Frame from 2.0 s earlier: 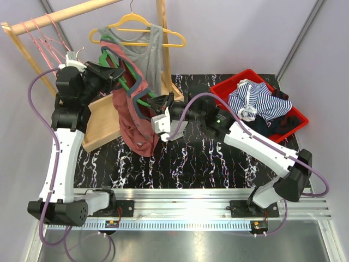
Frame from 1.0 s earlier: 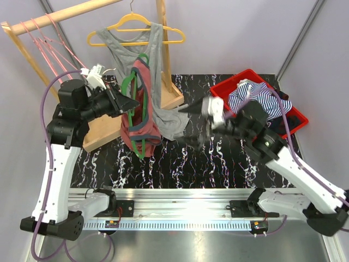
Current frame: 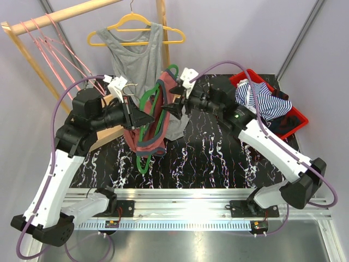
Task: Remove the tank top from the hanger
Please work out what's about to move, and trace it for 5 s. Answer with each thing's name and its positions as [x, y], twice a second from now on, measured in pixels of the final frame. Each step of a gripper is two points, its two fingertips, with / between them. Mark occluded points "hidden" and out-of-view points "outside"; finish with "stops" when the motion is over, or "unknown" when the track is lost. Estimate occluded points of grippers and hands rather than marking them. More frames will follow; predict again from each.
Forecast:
red tank top: [150, 117] [150, 118] [153, 119] [156, 120] [156, 121] [155, 120] [158, 117] [158, 120] [156, 128] stops
green hanger: [152, 117] [151, 120] [152, 123] [153, 126] [154, 125] [155, 123] [155, 121] [156, 113] [157, 99] [157, 82] [150, 79]
robot's left gripper: [153, 118]/[154, 118] [154, 118]/[155, 118] [151, 124]/[152, 124] [153, 131]/[154, 131] [155, 127]/[156, 127] [156, 125]/[157, 125] [155, 125]/[156, 126] [157, 125]/[158, 125] [158, 103]/[159, 103] [159, 88]/[160, 88] [152, 86]/[153, 87]
robot's right gripper: [162, 106]/[169, 91] [162, 89]/[162, 89] [184, 72]/[184, 72] [198, 66]/[198, 66] [183, 98]/[189, 84] [177, 96]/[184, 88] [194, 67]/[194, 67] [192, 77]/[192, 77] [191, 103]/[191, 103] [184, 123]/[184, 123] [193, 135]/[193, 134]

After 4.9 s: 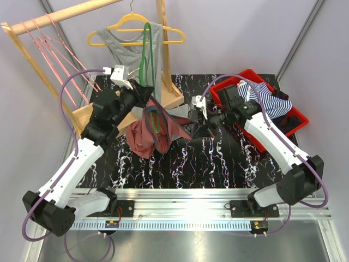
red tank top: [158, 128] [158, 130] [157, 133] [157, 135] [158, 137] [161, 141] [164, 144] [167, 147] stops
green hanger: [149, 78] [153, 82] [156, 86] [160, 90] [157, 88] [157, 90] [158, 93] [159, 101] [160, 127] [157, 136] [154, 137]
robot's left gripper: [151, 86]/[153, 87] [158, 90]/[159, 90] [164, 93]/[165, 93] [163, 97]/[164, 97] [161, 97]/[162, 97] [154, 94]/[156, 95] [151, 90]/[152, 91] [157, 113]/[158, 114] [159, 135]/[160, 136] [161, 138]/[162, 139] [162, 133]/[163, 134]
robot's right gripper: [193, 136]/[193, 136] [187, 131]/[187, 116] [168, 121]/[167, 104] [164, 116]/[164, 116] [174, 133]/[174, 133] [185, 143]/[185, 143] [193, 149]/[193, 146] [198, 125]/[196, 106] [189, 124]/[182, 101] [165, 118]/[160, 103] [161, 119]/[157, 105]

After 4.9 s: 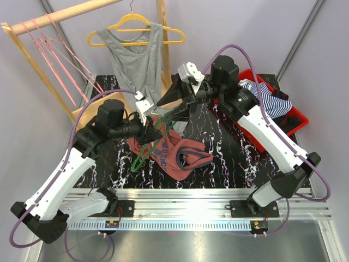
green hanger: [154, 138] [154, 136] [154, 135] [162, 133] [163, 133] [164, 133] [164, 133] [164, 131] [164, 130] [164, 128] [153, 128]
robot's left gripper: [162, 134]/[163, 135] [161, 129]/[162, 130] [160, 130]/[161, 131] [161, 134]/[162, 135] [162, 136]/[163, 137] [160, 134]/[161, 135] [162, 135]/[162, 136] [158, 135]/[161, 140] [145, 131]/[154, 147] [147, 137]/[148, 138] [141, 137]/[142, 137]
robot's right gripper: [161, 119]/[157, 105] [157, 122]/[153, 110] [152, 114]/[152, 113] [156, 109]/[156, 108] [159, 103]/[158, 98] [175, 107]/[170, 90] [172, 126]/[165, 110] [167, 126]/[167, 126] [170, 122]/[170, 122] [170, 121]/[170, 121] [174, 124]/[170, 108]

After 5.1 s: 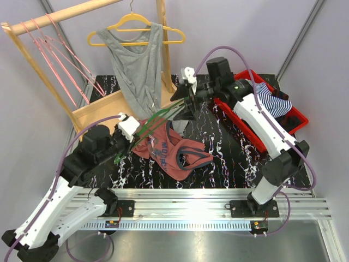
green hanger: [150, 128] [125, 107] [106, 75] [98, 60] [91, 55] [88, 54] [84, 54] [85, 57] stops
robot's left gripper: [140, 137]/[140, 137] [120, 119]/[120, 119] [108, 90]/[108, 90] [102, 68]/[102, 68] [94, 61]/[94, 60] [92, 58]/[92, 58] [89, 62]/[90, 62] [85, 64]/[98, 54] [80, 68]/[98, 54] [86, 96]/[107, 90] [86, 112]/[107, 109]
robot's right gripper: [173, 118]/[171, 101] [186, 84]/[193, 67] [187, 86]/[195, 72] [190, 85]/[198, 71] [190, 86]/[198, 72] [190, 87]/[198, 74] [190, 89]/[198, 76] [191, 91]/[198, 77] [194, 113]/[194, 94] [187, 151]/[177, 135] [181, 161]/[173, 152]

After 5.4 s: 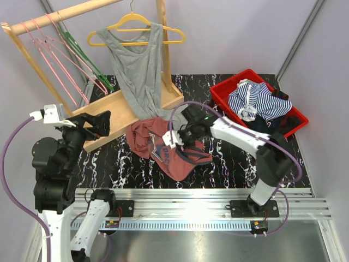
red tank top: [167, 148] [187, 113] [246, 72] [264, 66] [254, 80] [242, 94] [240, 99] [242, 99] stops
robot's left gripper: [87, 113]/[109, 110] [91, 99]/[113, 100] [95, 93]/[117, 94] [96, 92]/[117, 94] [96, 93]/[117, 94] [96, 95]/[118, 96] [97, 95]/[118, 96] [95, 97]/[116, 97] stops
robot's right gripper: [177, 148]/[177, 148] [208, 79]/[208, 79] [280, 5]/[280, 5] [298, 6]/[298, 6] [281, 39]/[281, 39] [253, 91]/[253, 91] [243, 110]/[246, 110] [244, 109]/[255, 104] [226, 111]/[234, 102] [224, 112]/[233, 104] [229, 110]/[229, 110]

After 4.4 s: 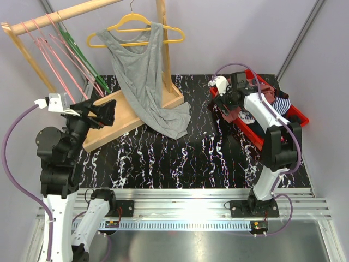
robot's left gripper: [93, 99]/[114, 99] [94, 99]/[114, 99] [94, 100]/[115, 100] [94, 101]/[115, 100] [94, 101]/[115, 100] [98, 99]/[118, 98] [100, 97]/[119, 95] [96, 99]/[116, 97] [98, 98]/[117, 95] [98, 97]/[117, 92] [98, 96]/[116, 91]
robot's right gripper: [223, 112]/[232, 103] [229, 110]/[229, 110] [248, 99]/[248, 99] [244, 110]/[244, 110] [240, 107]/[248, 102] [229, 97]/[239, 89] [204, 68]/[212, 59] [186, 41]/[196, 32] [181, 48]/[190, 35] [171, 46]/[180, 33] [172, 49]/[176, 41]

